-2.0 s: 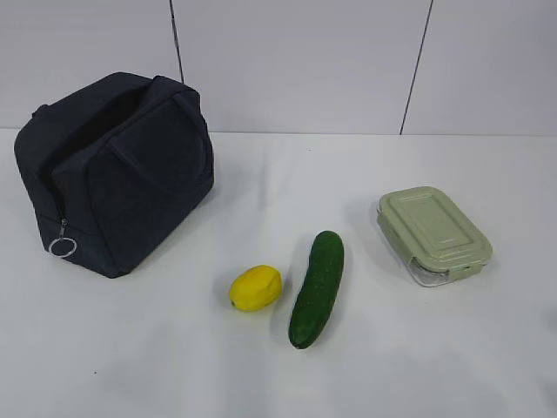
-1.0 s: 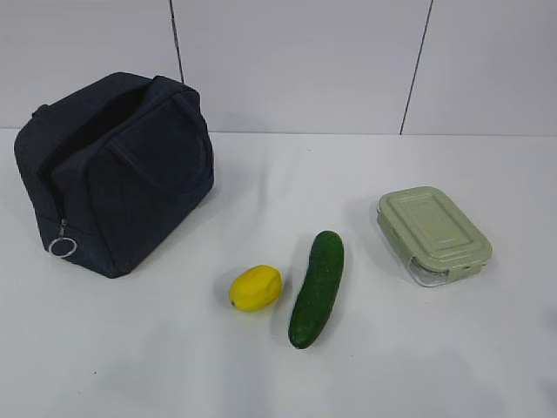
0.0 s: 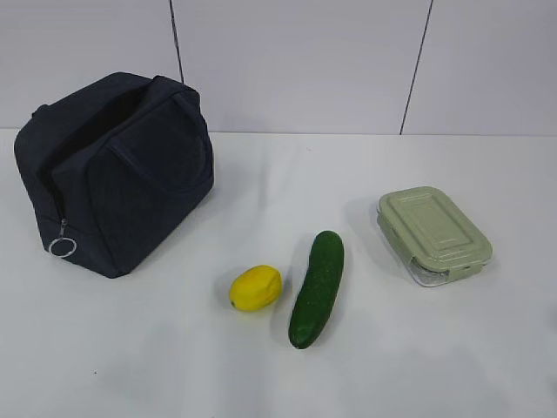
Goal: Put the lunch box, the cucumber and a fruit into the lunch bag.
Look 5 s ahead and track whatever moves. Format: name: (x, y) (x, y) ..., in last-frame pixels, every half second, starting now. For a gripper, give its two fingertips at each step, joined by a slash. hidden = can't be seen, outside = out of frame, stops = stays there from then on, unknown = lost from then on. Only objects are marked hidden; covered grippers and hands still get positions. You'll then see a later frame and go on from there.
robot's right gripper: outside outside outside outside outside outside outside outside (462, 4)/(511, 19) (547, 13)/outside (551, 64)/outside

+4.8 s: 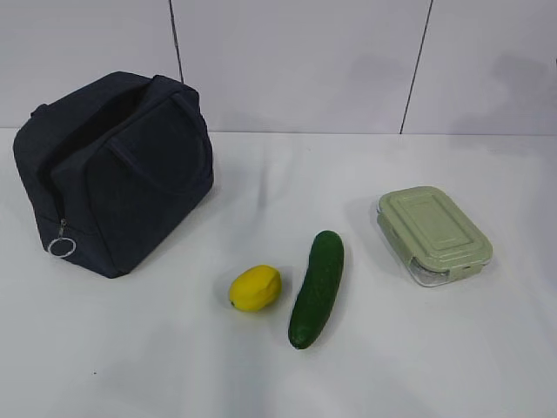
robot's right gripper: (553, 67)/outside (506, 105)/(534, 126) (495, 171)/(524, 187) (480, 170)/(508, 185) (472, 175)/(500, 189) (484, 153)/(513, 169) (482, 188)/(507, 203) (520, 170)/(538, 193) (524, 182)/(542, 207) (479, 183)/(496, 205) (480, 193)/(499, 214)

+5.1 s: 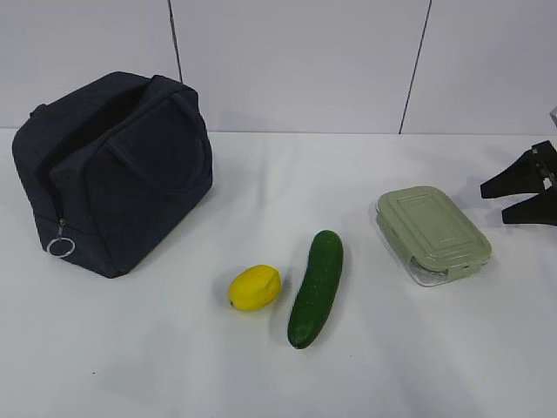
lunch box with green lid: (434, 235) (434, 235) (434, 235) (434, 235) (434, 235) (434, 235) (429, 236) (423, 236) (419, 237) stops
robot's right gripper: (480, 193)/(499, 214) (481, 194)/(500, 215) (476, 193)/(494, 214) (466, 199)/(482, 219) (446, 199)/(462, 219) (446, 206)/(463, 224) (430, 216)/(448, 233) (427, 219)/(446, 238) (417, 220)/(437, 240) stops

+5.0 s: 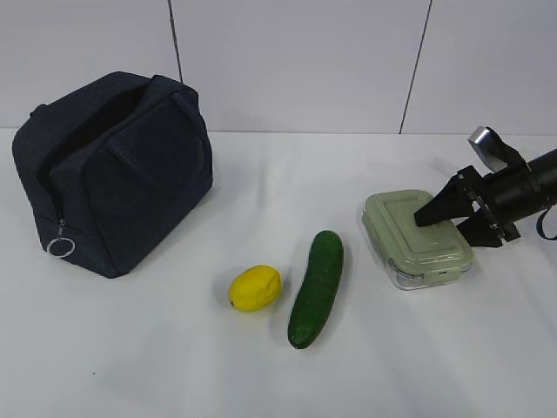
lunch box with green lid: (417, 239) (410, 239) (406, 239) (404, 237) (403, 233) (403, 223) (400, 219) (398, 215) stops
robot's right gripper: (415, 225)/(436, 243) (416, 225)/(433, 241) (416, 225)/(431, 240) (416, 224)/(431, 240) (414, 219)/(429, 237) (414, 209)/(430, 228) (413, 205)/(428, 225) (412, 201)/(426, 220) stops

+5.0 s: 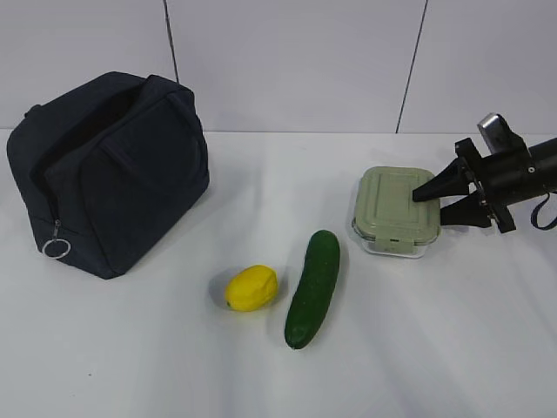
navy lunch bag: (114, 172) (114, 172) (114, 172) (114, 172) (114, 172) (114, 172) (115, 171) (157, 162) (188, 161) (200, 163) (214, 165)
lunch box with green lid: (396, 212) (395, 210) (394, 210) (393, 210) (393, 210) (393, 209) (394, 201) (400, 159) (367, 117) (338, 90) (306, 75)
robot's left gripper: outside outside outside (48, 103)/(63, 94) (52, 112)/(67, 105) (73, 124)/(80, 120) (78, 119)/(80, 118) (133, 106)/(134, 105) (169, 105)/(170, 104) (179, 111)/(181, 110) (200, 111)/(202, 110)
robot's right gripper: (411, 199)/(425, 218) (411, 196)/(423, 216) (409, 197)/(422, 216) (409, 197)/(422, 216) (409, 197)/(422, 216) (408, 196)/(421, 215) (410, 189)/(423, 209) (418, 145)/(430, 167) (386, 102)/(397, 129) (355, 74)/(363, 105) (325, 62)/(332, 96)

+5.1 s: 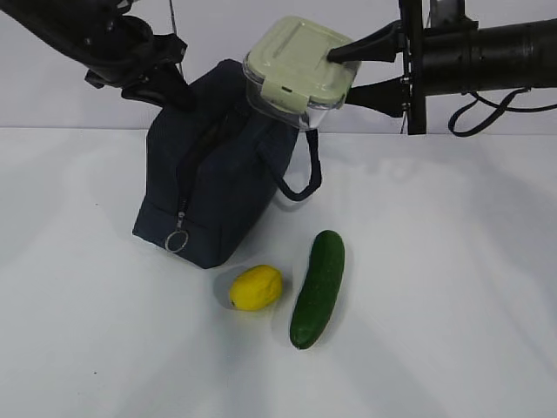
navy lunch bag: (216, 165) (228, 168) (235, 170) (208, 164) (196, 161) (208, 162) (207, 149) (202, 134) (200, 130) (201, 134) (252, 181)
lunch box with green lid: (301, 72) (282, 70) (269, 71) (271, 116) (266, 143) (248, 149) (238, 139) (230, 124) (223, 125) (223, 130) (246, 192)
green cucumber: (318, 289) (323, 291) (328, 293) (330, 293) (333, 291) (348, 283) stops
robot's left gripper: (200, 109)/(202, 108) (203, 107)/(205, 106) (219, 108)/(221, 107) (218, 105)/(219, 104) (226, 99)/(228, 98) (243, 100)/(245, 99) (249, 95)/(250, 94) (255, 95)/(257, 94) (264, 99)/(265, 98) (264, 103)/(265, 102) (256, 105)/(258, 104)
robot's right gripper: (322, 58)/(328, 92) (299, 49)/(305, 84) (290, 60)/(299, 91) (289, 103)/(301, 130) (287, 127)/(297, 153) (258, 136)/(270, 162) (250, 121)/(261, 146) (241, 105)/(252, 126) (234, 107)/(246, 123) (235, 108)/(246, 123) (233, 97)/(244, 116)

